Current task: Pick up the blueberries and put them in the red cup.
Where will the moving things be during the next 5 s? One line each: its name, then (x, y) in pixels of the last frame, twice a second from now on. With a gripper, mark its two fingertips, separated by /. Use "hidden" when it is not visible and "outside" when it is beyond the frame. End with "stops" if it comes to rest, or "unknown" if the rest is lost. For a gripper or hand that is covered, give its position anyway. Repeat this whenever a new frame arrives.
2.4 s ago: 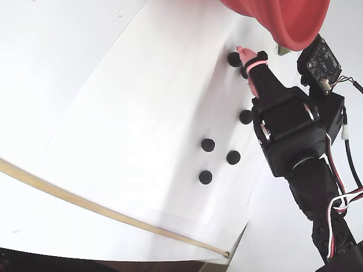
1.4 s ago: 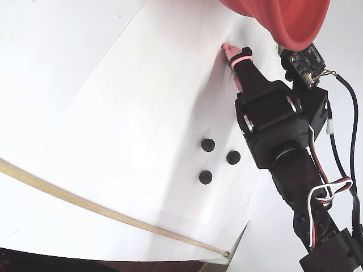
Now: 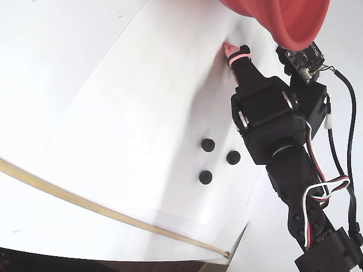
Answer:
dark blueberry: (234, 60) hidden hidden (269, 65) (292, 63) (300, 62) (310, 61) (330, 57) (330, 54) (325, 41) (320, 32)
red cup: (282, 14) (282, 14) (282, 14) (282, 14) (282, 14) (282, 14) (288, 11) (292, 9) (282, 13) stops
pink-tipped gripper: (227, 45)/(235, 67) (231, 49)/(238, 70) (240, 51)/(247, 73) (260, 50)/(268, 73) (284, 46)/(291, 71) (292, 45)/(298, 70) (302, 45)/(308, 70) (323, 41)/(327, 67) (324, 36)/(327, 64) (318, 22)/(322, 53) (313, 9)/(319, 40)

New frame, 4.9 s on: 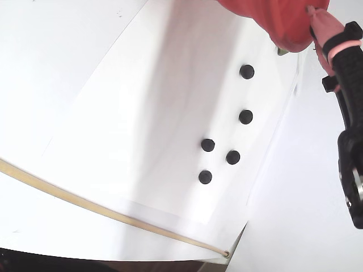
pink-tipped gripper: (313, 11)/(318, 44) (316, 2)/(322, 27) (318, 0)/(323, 25) (340, 0)/(343, 27) (360, 12)/(359, 42) (362, 35)/(362, 66) (362, 61)/(362, 90) (356, 81)/(355, 108) (349, 101)/(349, 126) (322, 106)/(324, 130) (293, 106)/(298, 130)

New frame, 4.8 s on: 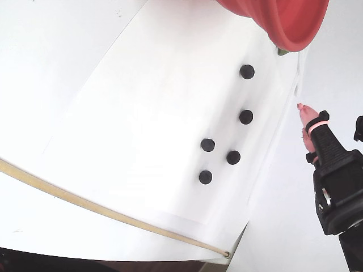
pink-tipped gripper: (302, 108)/(305, 131) (281, 104)/(286, 129) (276, 92)/(282, 118) (269, 82)/(276, 108) (261, 72)/(269, 100) (252, 66)/(260, 94) (244, 60)/(253, 89) (242, 56)/(251, 85) (241, 58)/(248, 84) (239, 62)/(246, 85) (243, 62)/(249, 84)

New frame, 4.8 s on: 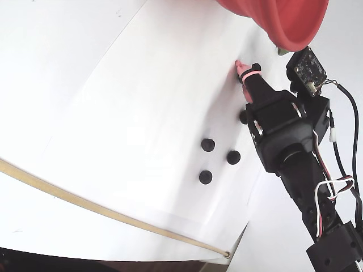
dark blueberry: (244, 76) (256, 73) (270, 70) (288, 67) (318, 58) (341, 55) (342, 46) (338, 33) (336, 19) hidden hidden
pink-tipped gripper: (238, 64)/(245, 86) (250, 60)/(256, 82) (264, 56)/(270, 79) (282, 52)/(287, 77) (315, 42)/(316, 69) (338, 38)/(338, 66) (339, 28)/(339, 58) (337, 15)/(337, 46) (344, 3)/(342, 34) (342, 8)/(342, 42) (339, 36)/(339, 66)

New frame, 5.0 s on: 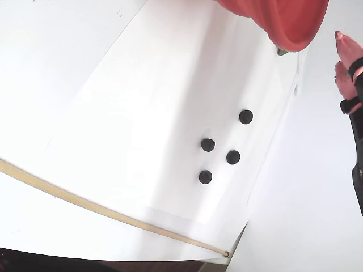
pink-tipped gripper: (339, 36)/(339, 66) (323, 67)/(325, 95) (307, 99)/(310, 125) (291, 124)/(297, 148) (276, 144)/(283, 166) (267, 146)/(274, 169) (249, 149)/(257, 171) (229, 150)/(239, 172) (210, 149)/(221, 172) (208, 143)/(219, 167) (206, 138)/(216, 162)

